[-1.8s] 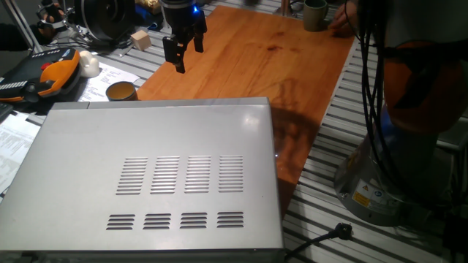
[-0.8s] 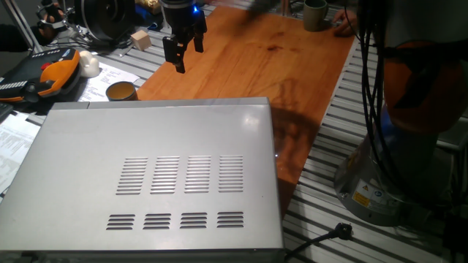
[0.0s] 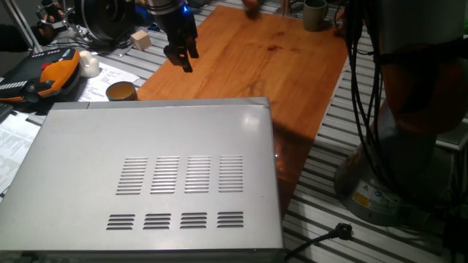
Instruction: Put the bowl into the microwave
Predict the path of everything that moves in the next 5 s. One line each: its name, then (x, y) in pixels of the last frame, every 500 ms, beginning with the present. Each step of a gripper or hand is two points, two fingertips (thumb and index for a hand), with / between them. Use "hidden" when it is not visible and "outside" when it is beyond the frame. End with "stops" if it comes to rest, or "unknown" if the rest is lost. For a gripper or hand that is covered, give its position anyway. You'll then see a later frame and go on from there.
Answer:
black robot gripper: (188, 71)/(195, 57) (190, 68)/(194, 62) (191, 66)/(194, 64) (191, 66)/(194, 64) (191, 66)/(194, 64) (190, 66)/(194, 64) (190, 66)/(194, 64) (182, 67)/(186, 65) (174, 68)/(177, 66) (159, 76)/(163, 75) (142, 91)/(147, 89)
human hand on the right: (336, 20)/(334, 34) (336, 20)/(335, 34) outside outside (336, 18)/(340, 27) (333, 20)/(336, 29) (328, 11)/(328, 18) outside outside outside outside
human hand on the left: (48, 19)/(58, 9) (48, 19)/(58, 9) (48, 19)/(58, 9) (48, 19)/(58, 9) (48, 18)/(58, 9) (47, 14)/(57, 6) (43, 6)/(53, 1) outside outside outside outside

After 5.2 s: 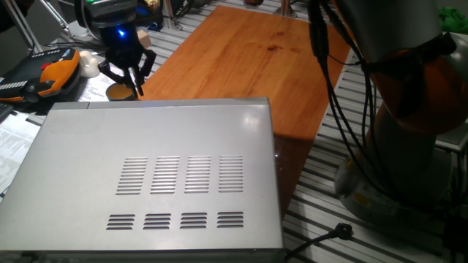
black robot gripper: (137, 97)/(142, 95) (134, 97)/(141, 95) (130, 98)/(141, 96) (125, 99)/(140, 97) (116, 103)/(133, 101) (110, 108)/(128, 107) (107, 111)/(126, 110) (107, 113)/(125, 112) (110, 113)/(123, 113) (112, 113)/(123, 113) (114, 109)/(124, 109)

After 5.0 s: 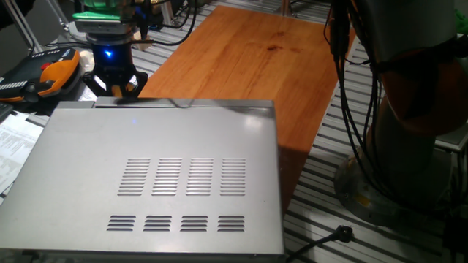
black robot gripper: (114, 109)/(124, 109) (108, 100)/(131, 100) (102, 89)/(138, 88) (114, 88)/(137, 88) (121, 91)/(131, 91) (125, 91)/(130, 91) (130, 87)/(135, 87) (131, 82)/(136, 81) (129, 87)/(134, 86) (125, 99)/(129, 99) (124, 102)/(128, 102)

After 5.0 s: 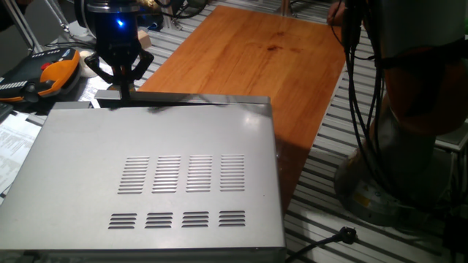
silver microwave door: (187, 122) (189, 119) (204, 107) (213, 99) (216, 97) (217, 96) (218, 96) (218, 95) (221, 94) (233, 89) (245, 84)
black robot gripper: (124, 102)/(128, 102) (123, 101)/(127, 101) (132, 87)/(136, 86) (145, 78)/(149, 77) (159, 73)/(163, 71) (167, 71)/(170, 69) (169, 71)/(172, 68) (169, 71)/(172, 69) (170, 71)/(174, 69) (175, 67)/(179, 65) (181, 63)/(185, 61)

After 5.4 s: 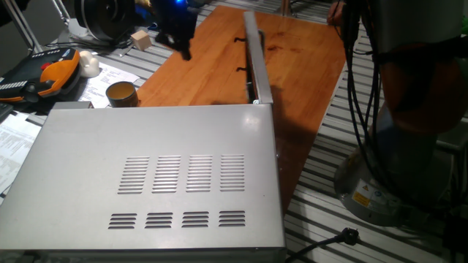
black robot gripper: (185, 60)/(189, 58) (175, 68)/(180, 67) (165, 76)/(170, 75) (161, 80)/(165, 79) (161, 80)/(166, 80) (151, 72)/(156, 72) (145, 74)/(150, 73) (140, 75)/(144, 74) (137, 76)/(140, 75) (133, 74)/(140, 74) (127, 70)/(139, 70)

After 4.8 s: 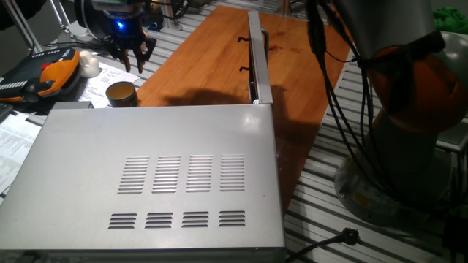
small dark bowl with yellow interior: (122, 96) (122, 96) (122, 96) (125, 97) (131, 99) (138, 102) stops
black robot gripper: (128, 72)/(140, 72) (126, 69)/(138, 70) (125, 70)/(137, 70) (126, 69)/(139, 69) (128, 69)/(144, 69) (129, 69)/(148, 69) (135, 73)/(154, 73) (142, 79)/(161, 78) (146, 84)/(163, 83) (146, 88)/(163, 86) (146, 90)/(163, 88)
human hand on the left: outside outside outside (53, 83)/(68, 85) (36, 94)/(49, 91) (19, 105)/(30, 96) outside outside outside outside outside

